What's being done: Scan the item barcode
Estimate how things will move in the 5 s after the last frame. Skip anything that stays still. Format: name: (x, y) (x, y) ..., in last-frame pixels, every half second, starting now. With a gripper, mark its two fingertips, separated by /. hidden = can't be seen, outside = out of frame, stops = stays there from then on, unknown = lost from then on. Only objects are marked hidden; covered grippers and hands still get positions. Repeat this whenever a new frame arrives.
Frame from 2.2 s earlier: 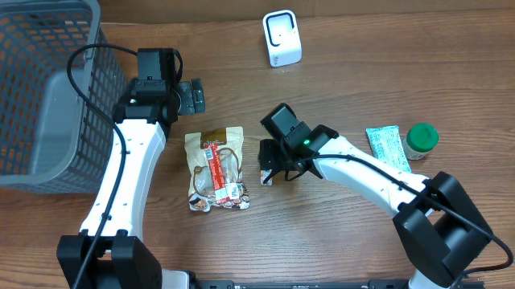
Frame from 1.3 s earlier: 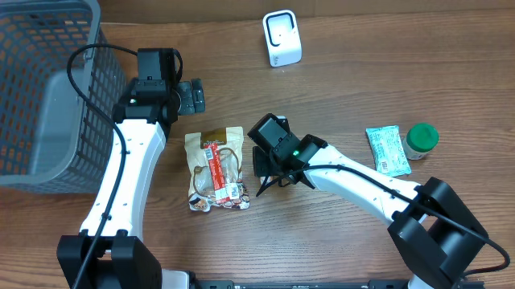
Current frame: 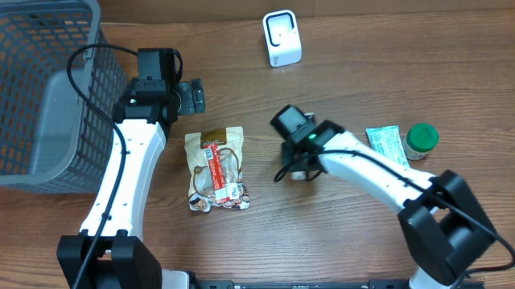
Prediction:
small orange tissue pack: (299, 165) (327, 160) hidden hidden hidden hidden (320, 157) (319, 149) (317, 141) hidden hidden
robot's right gripper: (297, 163)/(303, 162) (333, 156)/(339, 155) (331, 158)/(340, 156) (323, 161)/(342, 158) (313, 162)/(335, 159) (326, 157)/(340, 157) (325, 162)/(335, 162) (326, 165)/(327, 165) (324, 146)/(324, 146) (326, 141)/(326, 141) (339, 69)/(339, 69)

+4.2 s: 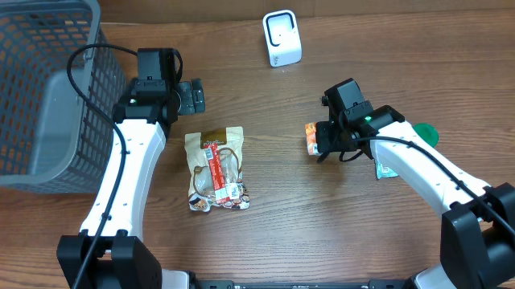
small orange tissue pack: (316, 138) hidden hidden hidden hidden (291, 6) (284, 18) (287, 9) hidden hidden (395, 134)
robot's right gripper: (324, 143)/(324, 143) (332, 128)/(333, 128) (344, 6)/(345, 6) outside (284, 3)/(284, 3) (292, 14)/(292, 14) (289, 28)/(289, 28) (291, 16)/(291, 16) (301, 5)/(301, 5) (368, 79)/(368, 79) (403, 135)/(403, 135)

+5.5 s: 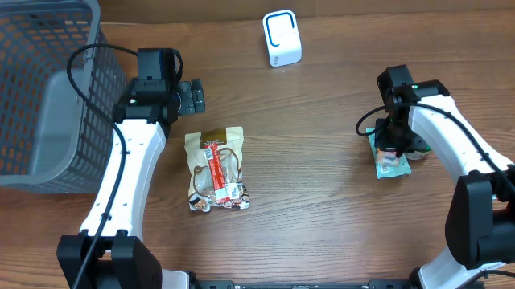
red stick packet: (216, 173) (216, 173) (216, 173) (216, 173) (216, 173) (216, 173) (216, 173) (220, 170) (226, 166) (232, 161) (255, 160)
robot's right gripper: (390, 150)/(398, 150) (369, 140)/(381, 142) (301, 138)/(313, 139) (219, 178)/(230, 173) (216, 188)/(226, 183) (219, 191)/(228, 186) (220, 192)/(229, 188) (225, 191)/(226, 191) (232, 181)/(232, 181) (244, 178)/(244, 178) (268, 175)/(268, 175)

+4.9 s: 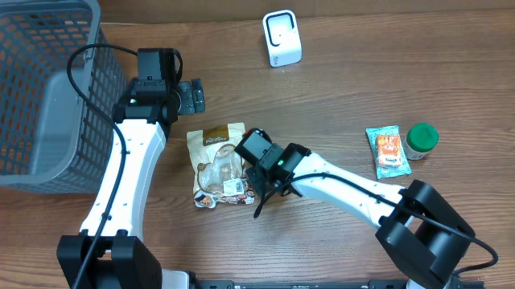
red stick packet: (253, 161) (263, 159) (274, 137) (266, 139) (259, 140) (254, 139) (252, 139) (251, 138) (249, 132) (245, 126) (244, 125)
robot's left gripper: (153, 99)/(194, 92) (153, 97)/(194, 90) (204, 116)/(238, 109) (246, 123)/(267, 118) (247, 124)/(269, 120) (252, 125)/(261, 123) (245, 121)/(255, 118) (253, 117)/(254, 116) (250, 114)/(250, 114) (242, 104)/(242, 104) (242, 103)/(242, 103)
robot's right gripper: (265, 177)/(265, 177) (272, 173)/(272, 173) (285, 157)/(285, 157) (271, 157)/(271, 157) (264, 159)/(264, 159) (263, 158)/(263, 158) (260, 158)/(260, 158) (259, 159)/(259, 159) (261, 151)/(274, 145) (279, 143)/(284, 138) (257, 158)/(259, 152)

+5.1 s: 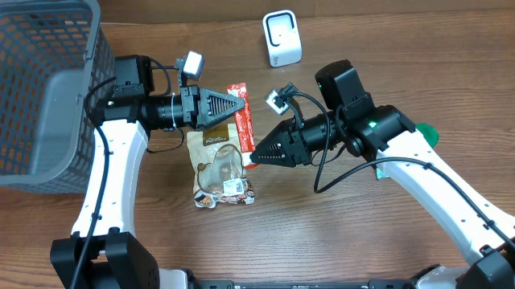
robot's right gripper: (256, 159)/(257, 153) (249, 161)/(250, 157) (247, 157)/(248, 152) (252, 144)/(254, 139) (251, 145)/(251, 145) (264, 141)/(269, 134) (262, 148)/(264, 139) (254, 154)/(256, 146) (251, 150)/(255, 139) (243, 157)/(246, 146) (243, 152)/(243, 149)

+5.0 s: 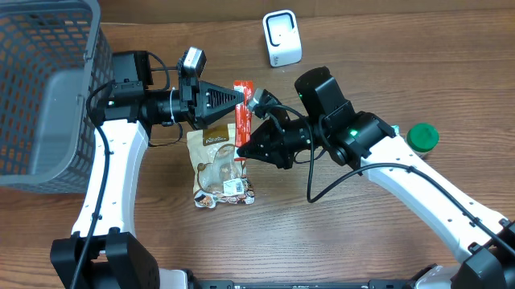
robot's left gripper: (242, 98)/(242, 98) (242, 98)/(242, 98) (240, 98)/(242, 88) (242, 97)/(241, 91) (257, 103)/(257, 99) (262, 104)/(262, 103) (244, 96)/(244, 96) (247, 91)/(247, 91) (254, 92)/(254, 92) (254, 90)/(254, 90) (248, 86)/(248, 86)
robot's right gripper: (243, 152)/(243, 149) (254, 143)/(255, 142) (254, 148)/(254, 147) (251, 154)/(251, 154) (249, 153)/(249, 153) (250, 152)/(250, 152) (259, 143)/(264, 134) (260, 144)/(261, 136) (248, 145)/(248, 139) (249, 140)/(249, 140) (250, 143)/(252, 137)

